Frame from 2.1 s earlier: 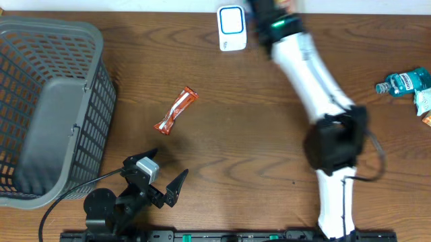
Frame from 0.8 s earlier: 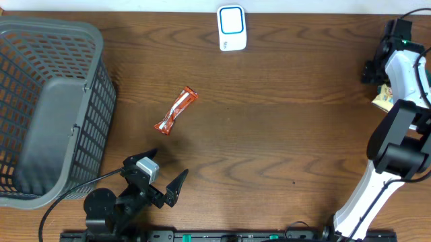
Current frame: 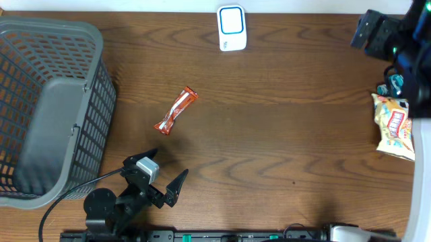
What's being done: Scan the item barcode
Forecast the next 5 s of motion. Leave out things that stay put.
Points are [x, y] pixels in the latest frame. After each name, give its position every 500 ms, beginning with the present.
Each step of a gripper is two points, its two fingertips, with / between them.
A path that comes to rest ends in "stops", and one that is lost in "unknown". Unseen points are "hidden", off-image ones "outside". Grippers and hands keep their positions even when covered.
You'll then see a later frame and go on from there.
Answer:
red snack bar: [176, 110] [176, 110] [176, 110] [176, 110] [183, 111] [216, 115] [223, 116] stops
robot's right gripper: [361, 19]/[407, 31] [299, 38]/[344, 39] [218, 63]/[249, 59] [162, 81]/[178, 80] [162, 113]/[163, 113] [205, 125]/[205, 125] [214, 108]/[242, 103] [247, 126]/[285, 122] [265, 140]/[307, 136] [260, 107]/[303, 104] [220, 82]/[254, 78]

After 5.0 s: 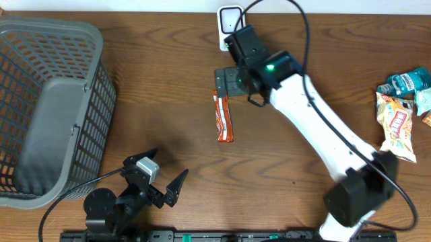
red snack bar: [223, 116] [223, 116] [223, 116] [220, 110] [225, 115] [239, 114] [260, 108] [262, 83] [245, 54] [228, 38] [224, 19]
robot's right gripper: [220, 82]/[254, 78] [202, 94]/[228, 88] [213, 105]/[225, 103] [215, 100]/[215, 100] [220, 106]/[220, 106] [244, 108]/[244, 108] [274, 109]/[274, 109] [283, 50]/[283, 50] [239, 41]/[239, 41] [232, 33]/[232, 33] [233, 8]/[233, 8]

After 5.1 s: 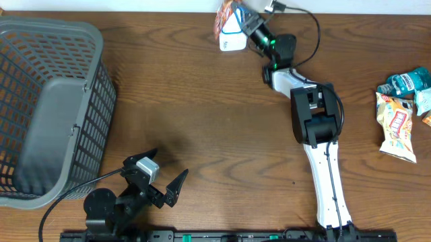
red snack bar: [224, 15] [230, 15] [233, 26] [302, 9] [294, 55] [294, 55] [295, 56] [349, 80] [381, 93] stops
yellow snack bag: [395, 127] [395, 127] [395, 127] [395, 127] [395, 127] [395, 127] [395, 127] [402, 129] [406, 131] stops
teal mouthwash bottle: [405, 82] [405, 82] [405, 82] [405, 82] [405, 82] [405, 82] [405, 82] hidden hidden hidden [417, 81]
robot's right gripper: [236, 0]/[236, 0] [241, 1]/[241, 1] [245, 13]/[245, 13] outside outside [275, 30]/[303, 36] [299, 56]/[300, 56] [370, 87]/[371, 87] [379, 34]/[414, 50] [405, 43]/outside [421, 158]/outside

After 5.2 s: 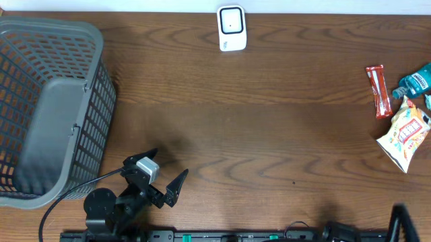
robot's left gripper: [158, 150]/[186, 171] [158, 150]/[186, 171] [158, 150]/[186, 171] [158, 150]/[186, 171] [158, 150]/[186, 171] [158, 150]/[186, 171] [158, 150]/[186, 171] [158, 150]/[186, 171] [157, 149]/[186, 170] [134, 134]/[168, 146] [112, 138]/[148, 138]
robot's right gripper: [409, 199]/outside [396, 183]/outside [367, 159]/[424, 153] [346, 134]/[390, 129] [328, 130]/[366, 126] [330, 128]/[365, 131] [322, 134]/[354, 140] stops

